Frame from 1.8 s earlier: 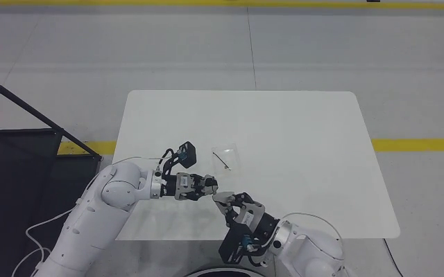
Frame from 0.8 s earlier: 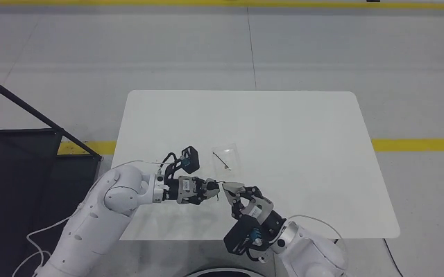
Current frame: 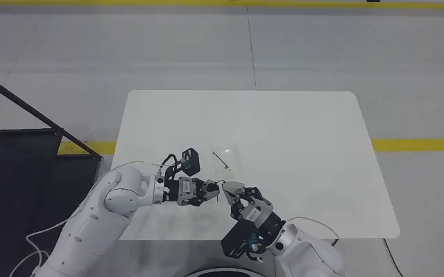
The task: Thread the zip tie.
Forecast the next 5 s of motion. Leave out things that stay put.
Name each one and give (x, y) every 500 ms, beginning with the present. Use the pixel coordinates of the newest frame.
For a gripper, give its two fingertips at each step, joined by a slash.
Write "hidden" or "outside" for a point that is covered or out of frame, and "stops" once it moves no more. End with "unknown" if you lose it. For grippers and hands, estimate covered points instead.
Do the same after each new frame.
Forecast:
robot's left gripper: (220, 192)/(220, 192) (220, 192)/(220, 192) (220, 191)/(220, 191) (219, 189)/(219, 190) (219, 189)/(219, 190) (218, 186)/(218, 187) (215, 176)/(216, 177) (216, 174)/(216, 174) (216, 174)/(216, 174) (219, 178)/(219, 179) (217, 175)/(217, 176)
robot's right gripper: (222, 182)/(222, 182) (217, 187)/(218, 187) (210, 194)/(210, 193) (206, 199)/(206, 199) (203, 204)/(203, 203) (204, 202)/(204, 202) (205, 202)/(205, 202) (208, 195)/(209, 195) (212, 188)/(212, 188) (219, 180)/(219, 179) (216, 182)/(216, 181)

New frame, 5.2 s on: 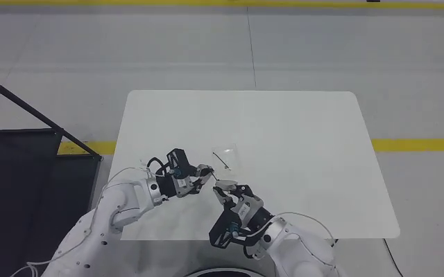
black zip tie: (214, 177) (212, 170) (209, 163) (210, 172) (217, 181) (218, 183) (218, 186) (219, 187) (219, 186) (219, 183) (219, 182)
robot's left gripper: (214, 170)/(215, 171) (211, 161)/(211, 161) (209, 158)/(209, 159) (212, 162)/(213, 162) (220, 172)/(220, 173) (221, 180)/(221, 181) stops
robot's right gripper: (212, 188)/(219, 177) (207, 203)/(221, 177) (216, 205)/(245, 161) (212, 205)/(242, 159) (216, 192)/(233, 167) (216, 191)/(229, 172) (215, 193)/(223, 179) (215, 191)/(219, 184) (217, 188)/(217, 188) (216, 187)/(216, 186) (218, 184)/(218, 184)

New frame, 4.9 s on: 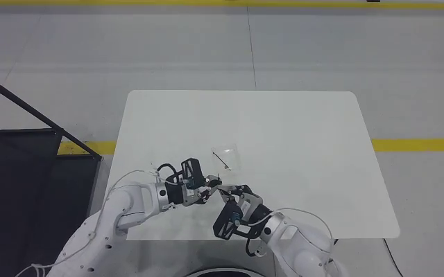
black zip tie: (219, 181) (220, 182) (217, 178) (212, 177) (212, 177) (215, 177) (218, 176) (220, 174) (222, 177) stops
robot's left gripper: (222, 183)/(223, 183) (223, 183)/(223, 184) (220, 174)/(220, 174) (219, 173)/(219, 173) (218, 173)/(218, 173) (219, 173)/(219, 173) (207, 157)/(219, 192) (191, 156)/(199, 193) (194, 158)/(202, 194) (206, 159)/(198, 175) (215, 168)/(208, 171)
robot's right gripper: (217, 184)/(218, 184) (218, 183)/(219, 182) (214, 196)/(231, 168) (214, 194)/(230, 165) (214, 181)/(220, 169) (217, 175)/(217, 175) (219, 174)/(219, 174) (224, 172)/(224, 172) (223, 175)/(224, 174) (224, 178)/(224, 178) (224, 178)/(225, 178)

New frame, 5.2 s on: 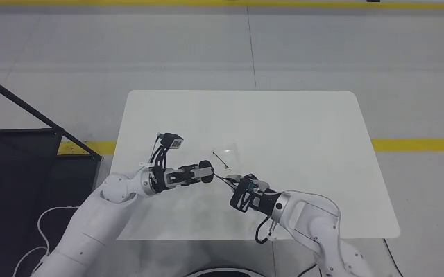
black zip tie: (223, 180) (222, 179) (219, 175) (223, 175) (226, 175) (227, 175) (229, 175) (225, 169) (229, 162) (238, 157) (231, 161)
robot's left gripper: (215, 169)/(212, 170) (214, 169)/(214, 169) (209, 166)/(208, 166) (210, 169)/(210, 169) (210, 169)/(210, 169) (209, 171)/(209, 171) (208, 171)/(208, 171) (209, 168)/(208, 171) (197, 161)/(193, 169) (190, 157)/(180, 166) (186, 151)/(177, 159)
robot's right gripper: (225, 178)/(225, 177) (225, 177)/(225, 177) (230, 176)/(230, 175) (237, 174)/(237, 173) (242, 176)/(242, 176) (246, 176)/(246, 175) (248, 176)/(248, 175) (241, 174)/(241, 174) (244, 169)/(244, 169) (258, 165)/(259, 165) (248, 169)/(248, 169)

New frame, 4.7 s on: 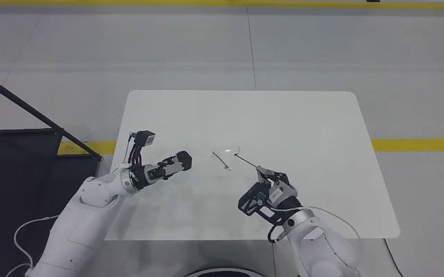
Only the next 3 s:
black zip tie: (240, 157) (225, 164) (231, 157) (231, 157) stops
robot's left gripper: (190, 157)/(180, 166) (180, 149)/(172, 156) stops
robot's right gripper: (257, 166)/(257, 165) (245, 168)/(245, 168) (242, 160)/(242, 160) (230, 162)/(230, 161) (231, 167)/(226, 160) (236, 172)/(227, 154) (238, 175)/(263, 144)

